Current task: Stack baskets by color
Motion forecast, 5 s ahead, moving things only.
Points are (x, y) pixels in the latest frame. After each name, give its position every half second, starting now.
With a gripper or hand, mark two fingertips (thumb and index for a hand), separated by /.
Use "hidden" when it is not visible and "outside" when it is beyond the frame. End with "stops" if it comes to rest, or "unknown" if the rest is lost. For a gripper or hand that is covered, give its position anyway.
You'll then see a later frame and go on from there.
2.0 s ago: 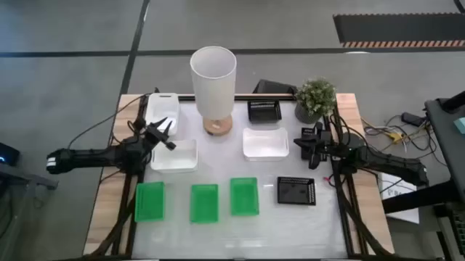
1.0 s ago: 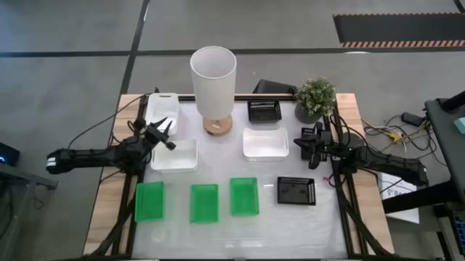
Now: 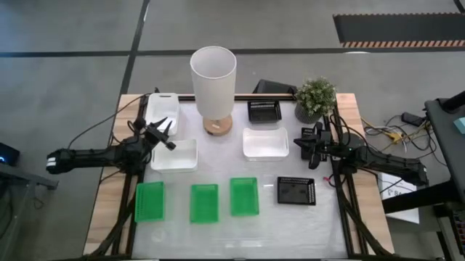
robot's left gripper: (169, 119)/(172, 122) (169, 119)/(172, 122) (169, 119)/(172, 122) (169, 119)/(172, 122) (169, 119)/(172, 122) (169, 119)/(172, 122) (181, 127)/(183, 130) (173, 135)/(172, 140) (183, 135)/(182, 139) (191, 136)/(190, 139) (192, 136)/(192, 140)
robot's right gripper: (292, 142)/(292, 142) (292, 142)/(292, 142) (292, 142)/(292, 142) (292, 142)/(292, 142) (292, 141)/(292, 141) (294, 133)/(294, 133) (297, 131)/(297, 131) (298, 131)/(298, 131) (277, 135)/(277, 135) (255, 146)/(255, 146) (262, 167)/(262, 167)

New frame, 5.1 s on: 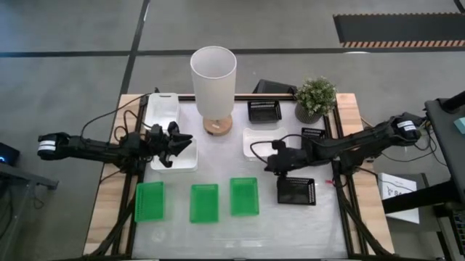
green plastic basket: (244, 196) (244, 196) (244, 197) (243, 197) (238, 196) (228, 195) (218, 193) (211, 194) (207, 197) (207, 200) (203, 201)
robot's left gripper: (192, 136)/(192, 140) (182, 130)/(181, 134) (181, 131)/(180, 135) (176, 129)/(175, 133) (171, 127)/(170, 132) stops
robot's right gripper: (264, 171)/(264, 171) (252, 185)/(251, 178) (242, 184)/(241, 176) (240, 181)/(240, 177) (238, 181)/(238, 181) (234, 181)/(234, 181) (218, 175)/(218, 175) (203, 173)/(203, 173) (206, 177)/(206, 177) (207, 180)/(207, 178) (206, 179)/(206, 173)

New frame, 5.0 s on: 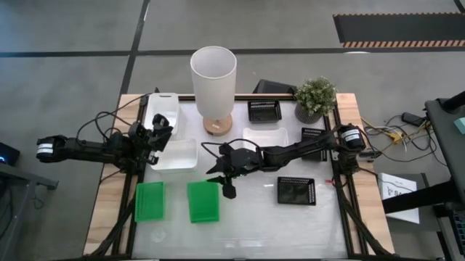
white plastic basket: (174, 156) (174, 156) (174, 156) (174, 156) (174, 156) (174, 156) (174, 156) (173, 153) (171, 140) (168, 127) (162, 114)
robot's left gripper: (172, 127)/(171, 132) (175, 128)/(174, 133) (184, 133)/(183, 137) (200, 156)/(200, 158) (173, 169)/(173, 169) (175, 172)/(175, 177) (177, 165)/(175, 173) (178, 168)/(178, 169) (170, 159)/(170, 159) (161, 139)/(161, 139) (152, 125)/(152, 125)
robot's right gripper: (206, 179)/(206, 173) (202, 182)/(202, 182) (217, 181)/(217, 181) (248, 185)/(248, 185) (260, 179)/(260, 179) (264, 176)/(264, 176) stops

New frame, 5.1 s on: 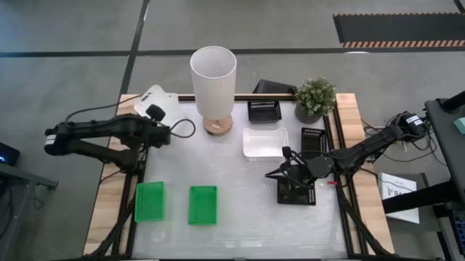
robot's left gripper: (150, 123)/(150, 123) (151, 121)/(151, 121) (150, 121)/(150, 121) (150, 120)/(149, 121) (151, 116)/(148, 119) (153, 113)/(150, 117) (167, 106)/(169, 111) (180, 108)/(182, 109) (171, 98)/(178, 99) (177, 99)/(185, 101) (179, 102)/(183, 103)

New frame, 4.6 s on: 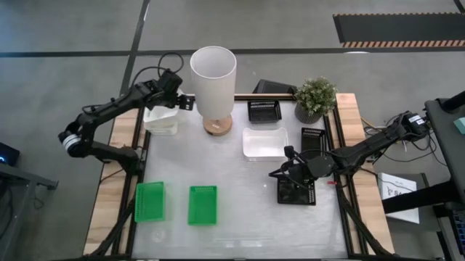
white plastic basket: (164, 109) (164, 108) (164, 107) (161, 104) (150, 101) (153, 103) (157, 104) stops
robot's left gripper: (178, 100)/(185, 101) (179, 102)/(182, 103) (180, 102)/(181, 102) (171, 97)/(171, 97) (151, 122)/(151, 122) (155, 122)/(155, 122) (157, 120)/(157, 120) (157, 120)/(157, 120) (155, 118)/(155, 119) (154, 116)/(155, 121) (158, 106)/(159, 111)

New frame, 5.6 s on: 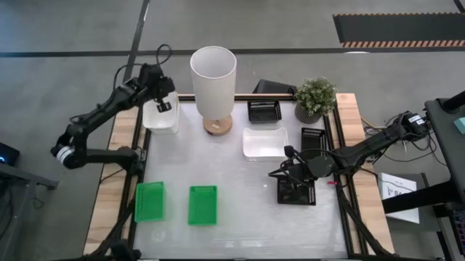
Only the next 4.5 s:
white plastic basket: (162, 114) (162, 114) (162, 114) (162, 114) (162, 114) (162, 114) (162, 114) (163, 115) (169, 116) (171, 118)
human hand: outside (121, 252)/(111, 248) (123, 247)/(115, 243) (126, 244)/(118, 239) (129, 240)/(122, 235) (132, 238)/(125, 232) (132, 236)/(125, 231) (132, 239)/(126, 235) (128, 242)/(121, 240) (125, 245)/(118, 243)
robot's left gripper: (166, 86)/(166, 86) (157, 83)/(159, 89) (158, 79)/(161, 87) (164, 81)/(165, 89) (163, 83)/(165, 89) (166, 81)/(168, 87) (169, 85)/(170, 91) (169, 89)/(169, 89) (170, 84)/(170, 84) (172, 86)/(172, 86)

